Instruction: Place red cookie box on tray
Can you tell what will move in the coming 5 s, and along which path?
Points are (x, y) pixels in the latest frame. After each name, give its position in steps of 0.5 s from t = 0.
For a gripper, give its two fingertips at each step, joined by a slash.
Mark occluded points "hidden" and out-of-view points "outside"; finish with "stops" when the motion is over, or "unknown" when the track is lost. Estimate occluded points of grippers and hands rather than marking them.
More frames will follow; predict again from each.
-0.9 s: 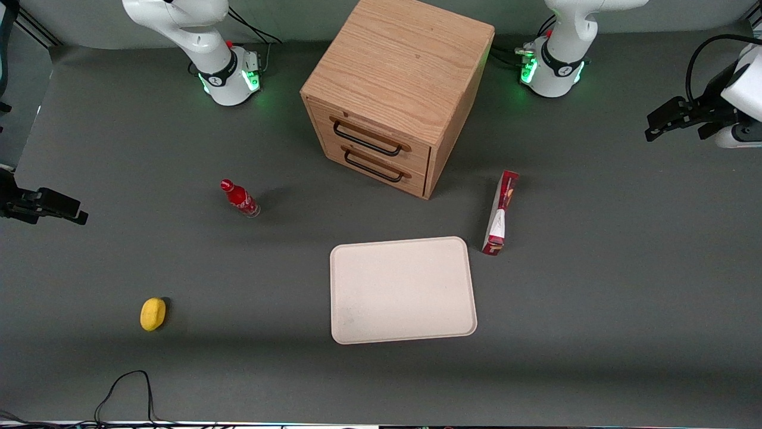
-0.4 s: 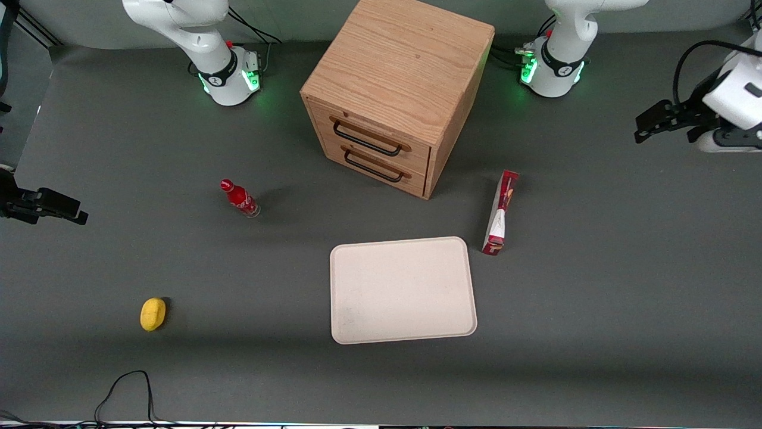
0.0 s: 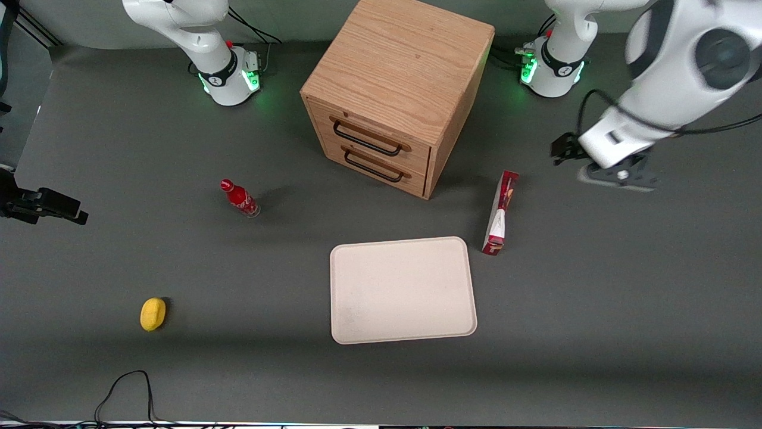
red cookie box: (500, 213) (500, 213) (500, 213) (500, 213) (510, 220) (546, 234) (523, 261) (501, 267) (480, 273) (459, 278) (457, 279)
gripper: (554, 163)/(596, 169) (506, 184)/(541, 191) (487, 199)/(518, 205) (495, 206)/(503, 208) (509, 213)/(510, 213) (544, 227)/(545, 227) (523, 253)/(525, 253) (471, 263)/(472, 263) (456, 273)/(457, 273) (455, 277)/(459, 277) (448, 281)/(480, 281)

